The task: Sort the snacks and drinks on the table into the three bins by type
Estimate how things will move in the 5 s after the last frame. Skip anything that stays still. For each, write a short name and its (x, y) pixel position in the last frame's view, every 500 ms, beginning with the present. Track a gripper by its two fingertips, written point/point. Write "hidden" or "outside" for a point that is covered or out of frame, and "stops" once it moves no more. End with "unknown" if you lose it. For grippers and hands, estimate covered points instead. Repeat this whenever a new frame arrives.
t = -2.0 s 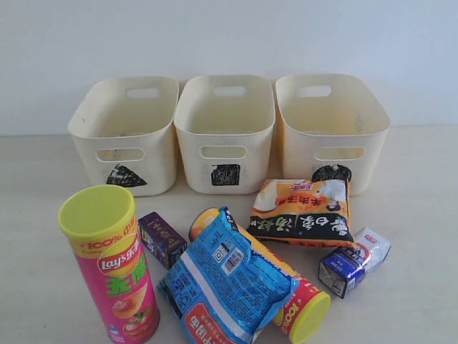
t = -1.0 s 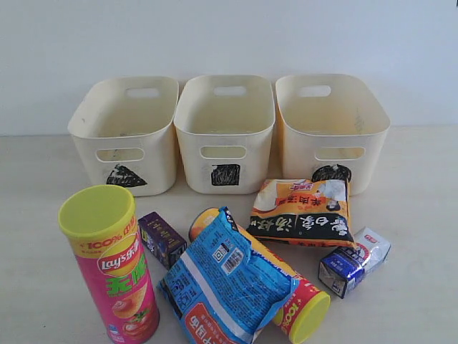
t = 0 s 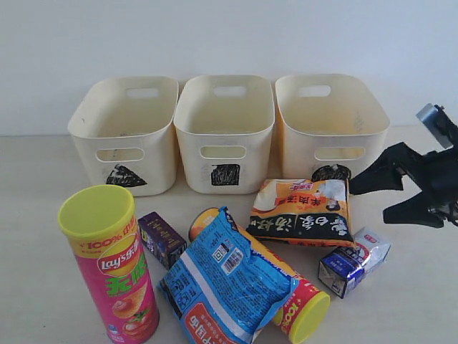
orange noodle packet: (302, 213) (302, 213) (301, 214) (299, 189) (302, 131) (353, 66) (339, 85) (339, 111) (346, 130) stops
yellow Lay's chip can: (260, 274) (260, 274) (260, 274) (261, 274) (270, 268) (279, 260) stops
robot's right gripper: (350, 190)/(381, 215) (323, 199)/(352, 219) (302, 204)/(328, 218) (306, 202)/(315, 207) (308, 110)/(317, 114) (378, 40)/(392, 42) (341, 72)/(354, 74) (331, 77)/(364, 79) (360, 82)/(361, 82) (379, 165)/(379, 164) (366, 228)/(375, 205)

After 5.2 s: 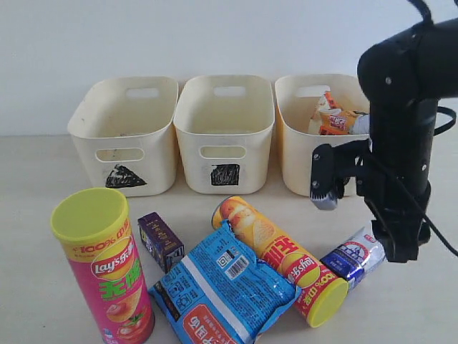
blue and white milk carton: (354, 262) (355, 262) (355, 261) (361, 238) (326, 124) (260, 50) (235, 94) (235, 121) (235, 148) (235, 156) (235, 156)
robot's right gripper: (393, 257)/(388, 220) (370, 266)/(349, 224) (364, 281)/(344, 242) (376, 268)/(361, 241) (339, 139)/(342, 109) (250, 60)/(273, 48) (227, 101)/(247, 91) (222, 98)/(251, 84) (280, 79)/(280, 79) (334, 164)/(335, 164) (386, 174)/(386, 174)

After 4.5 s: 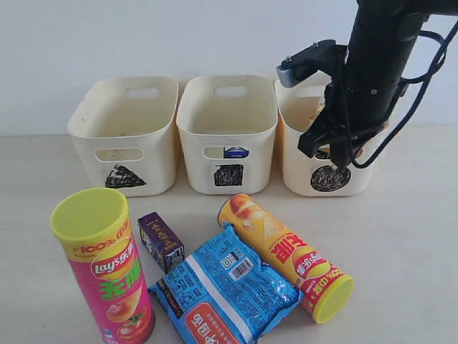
robot's left gripper: outside outside outside outside outside outside outside outside outside outside/(2, 234) (51, 184)/(76, 254)
robot's right gripper: (339, 160)/(339, 160) (376, 174)/(377, 174) outside outside outside outside stops

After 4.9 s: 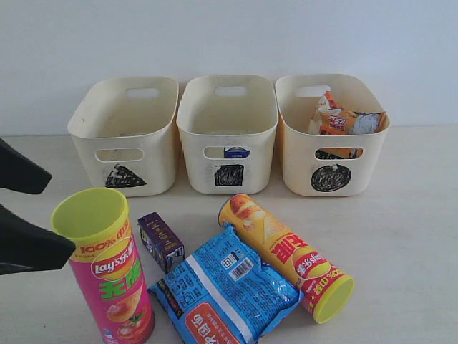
pink Lay's chip can: (105, 266) (107, 266) (109, 267) (96, 196) (73, 78) (84, 51) (111, 81) (124, 111) (112, 112) (123, 114) (120, 115)
robot's left gripper: (47, 188)/(68, 258) (65, 177)/(98, 245) (95, 204)/(125, 260) (93, 173)/(116, 216) outside/(77, 13) (53, 7)/(101, 33) (96, 32)/(137, 48) (107, 57)/(153, 68) (101, 6)/(123, 8) (107, 85)/(109, 86) (136, 190)/(118, 237)

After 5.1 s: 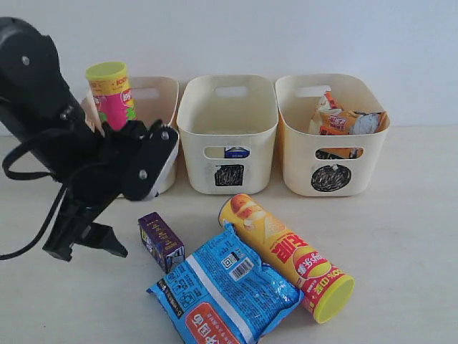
purple drink carton: (161, 242) (161, 242) (162, 214) (163, 178) (191, 68) (223, 79) (216, 158) stops
robot's left gripper: (150, 198)/(123, 252) (175, 225)/(144, 271) (166, 239)/(148, 258) (161, 177)/(151, 196) (183, 44)/(200, 52) (217, 78)/(231, 85) (218, 86)/(245, 97) (214, 80)/(216, 81) (21, 35)/(24, 34) outside outside
robot's right gripper: outside outside outside outside outside outside outside outside outside outside (437, 88)/(437, 89)

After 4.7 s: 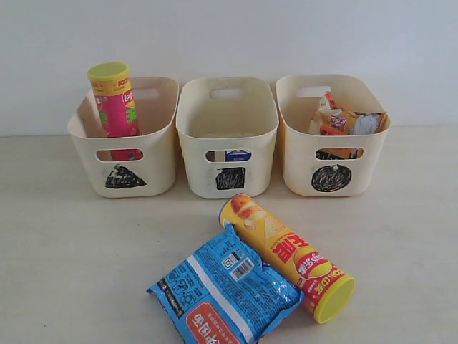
blue noodle packet: (224, 292) (224, 292) (224, 292) (224, 292) (224, 292) (224, 292) (224, 292) (223, 292) (216, 291) (205, 288) (192, 265)
robot's right gripper: outside (339, 138)/(339, 138) (322, 239)/(322, 239) outside outside (402, 149)/(403, 149) (327, 273)/(329, 275) (240, 293)/(281, 326) (212, 294)/(252, 328) (195, 275)/(232, 298) (198, 273)/(215, 279)

